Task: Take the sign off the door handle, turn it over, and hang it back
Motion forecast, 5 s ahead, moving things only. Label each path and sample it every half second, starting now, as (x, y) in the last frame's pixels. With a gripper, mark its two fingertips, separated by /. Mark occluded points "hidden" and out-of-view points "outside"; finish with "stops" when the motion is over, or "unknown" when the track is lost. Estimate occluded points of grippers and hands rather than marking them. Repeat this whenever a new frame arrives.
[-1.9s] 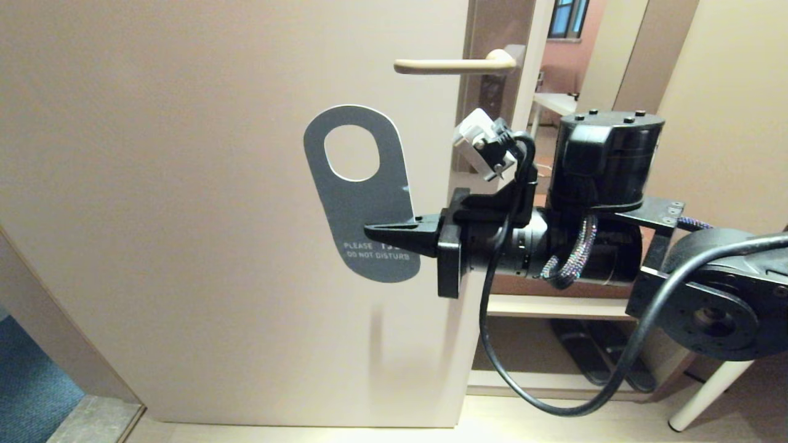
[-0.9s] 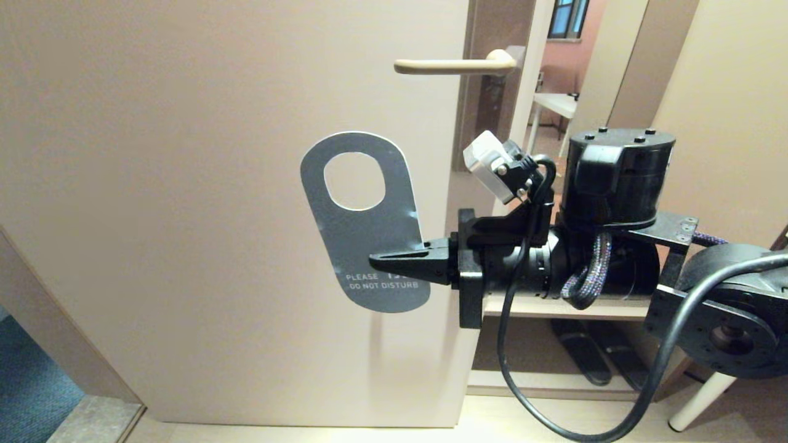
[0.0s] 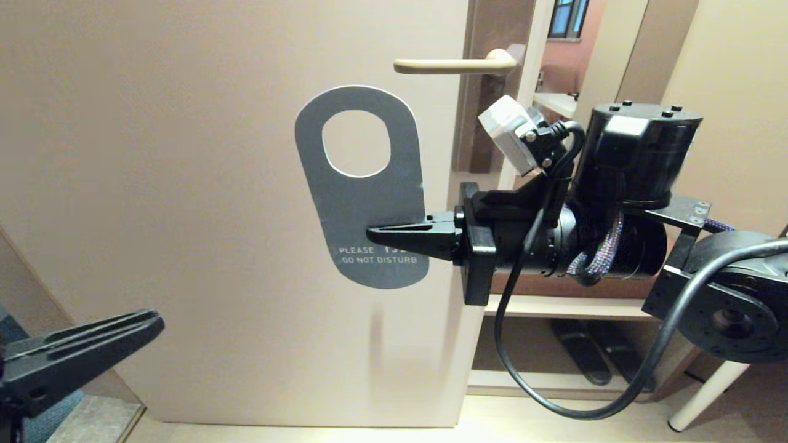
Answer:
door hanger sign: (362, 187) (364, 193) (360, 193) (356, 192) (350, 193) (343, 195) (335, 197) stops
robot's left gripper: (159, 316)/(162, 320) (197, 290)/(223, 327) (258, 264)/(293, 309) (293, 276)/(334, 322) (310, 272)/(353, 315) (338, 263)/(385, 303) (361, 270)/(413, 317) (365, 267)/(418, 308) (374, 271)/(428, 316) (376, 280)/(430, 328) (381, 285)/(432, 336)
robot's right gripper: (365, 229)/(366, 227) (369, 237)/(370, 235) (367, 254)/(367, 252) (360, 249)/(360, 248) (353, 245)/(353, 243) (349, 248)/(349, 246) (339, 247)/(339, 245) (336, 253)/(336, 251) (334, 252)/(334, 250) stops

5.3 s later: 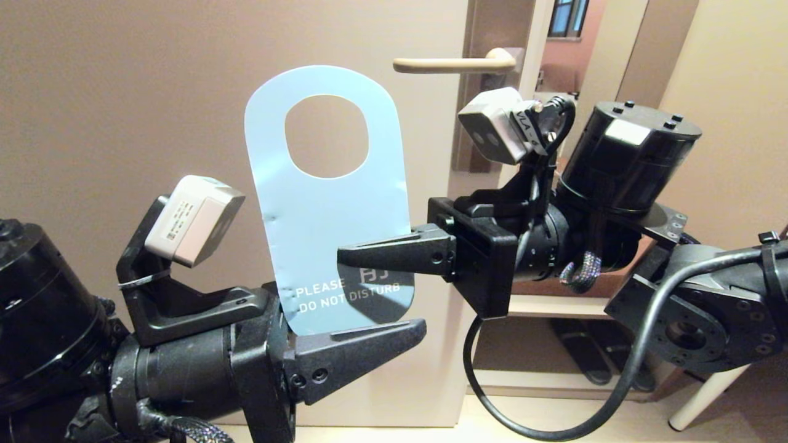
door hanger sign: (330, 201) (332, 200) (338, 199) (325, 219) (301, 238) (272, 255) (232, 248) (199, 249) (167, 251) (159, 253) (155, 254)
robot's left gripper: (393, 297)/(424, 330) (411, 317)/(416, 323) (413, 319)/(417, 325) (401, 337)/(405, 343) (382, 344)/(386, 350) (337, 341)/(341, 346) (282, 312)/(286, 316) (218, 290)/(223, 293) (188, 296)/(193, 297) (186, 300)/(191, 301) (181, 301)/(187, 302)
robot's right gripper: (329, 256)/(329, 254) (331, 262)/(331, 260) (333, 277)/(333, 257) (356, 291)/(353, 240) (419, 267)/(413, 223) (437, 237)/(454, 208) (455, 225)/(481, 204) (508, 209)/(509, 209) (593, 222)/(593, 222) (654, 301)/(655, 300) (725, 365)/(726, 364)

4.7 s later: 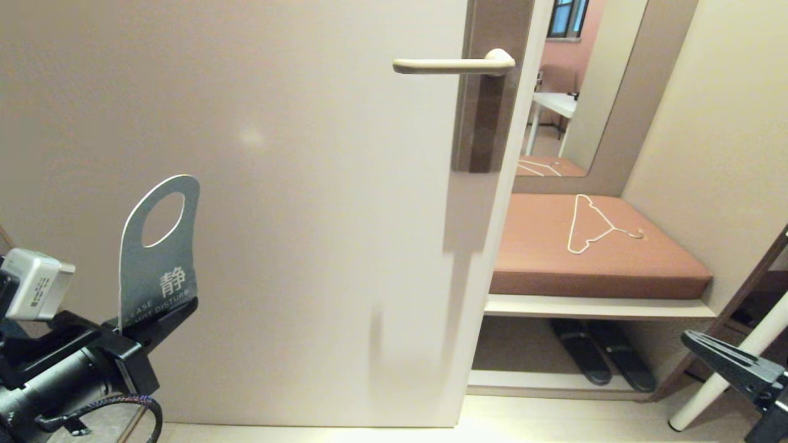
door hanger sign: (159, 253) (151, 254) (145, 235) (164, 162) (215, 106) (282, 83) (327, 84) (368, 95) (384, 101) (401, 103) (412, 102)
robot's left gripper: (186, 300)/(191, 302) (174, 301)/(180, 302) (165, 280)/(171, 282) (179, 217)/(186, 218) (225, 165)/(231, 166) (287, 138)/(293, 139) (327, 133)/(332, 134) (362, 143)/(367, 144) (376, 147)/(381, 149) (394, 151)/(400, 153) (406, 154)/(411, 155)
robot's right gripper: (684, 334)/(685, 333) (755, 403)/(756, 402) outside outside outside outside stops

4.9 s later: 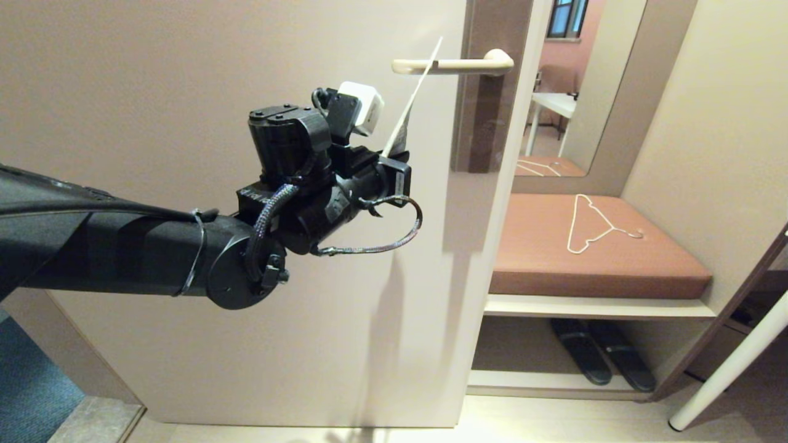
door hanger sign: (411, 102) (413, 104) (408, 116) stops
robot's left gripper: (403, 153)/(408, 155) (408, 156)/(413, 158) (401, 154)/(436, 166) (392, 144)/(445, 161) (363, 145)/(424, 163) (315, 144)/(379, 160) (307, 136)/(373, 153) (289, 132)/(354, 147) (293, 137)/(328, 145) (319, 126)/(320, 126) (357, 127)/(359, 127)

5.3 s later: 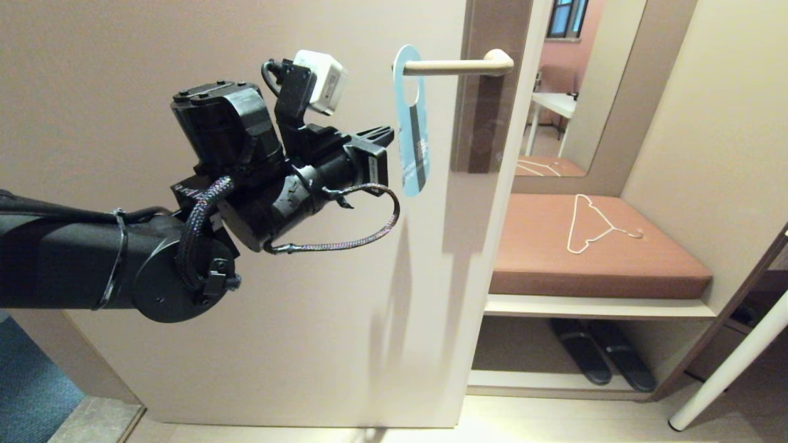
door hanger sign: (411, 121) (414, 119) (429, 120) (457, 119) (484, 118) (495, 117) stops
robot's left gripper: (389, 133)/(391, 134) (410, 129)/(412, 129) (427, 122)/(428, 123) (454, 130)/(456, 130) (481, 126)/(482, 127) (501, 126)/(502, 126) (519, 134)/(520, 134) (509, 136)/(511, 137) (502, 145)/(503, 145) (458, 202)/(459, 203) (296, 211)/(297, 212)

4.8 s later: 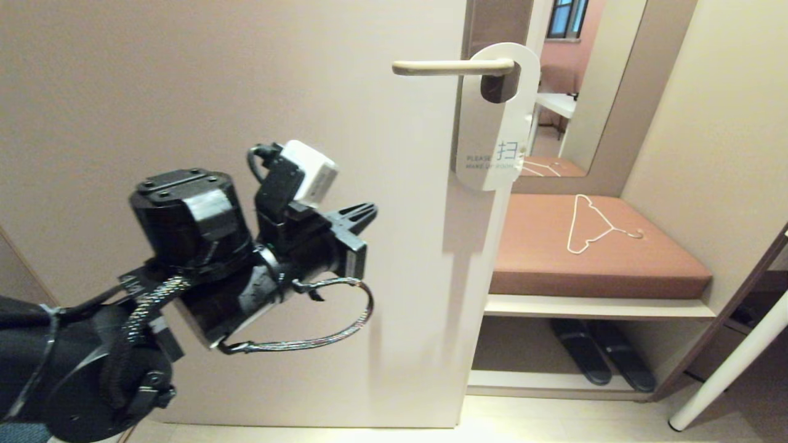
robot's left gripper: (375, 211)/(377, 212) (176, 232)/(178, 233) (56, 332)/(59, 332) (4, 419)/(6, 419) outside outside stops

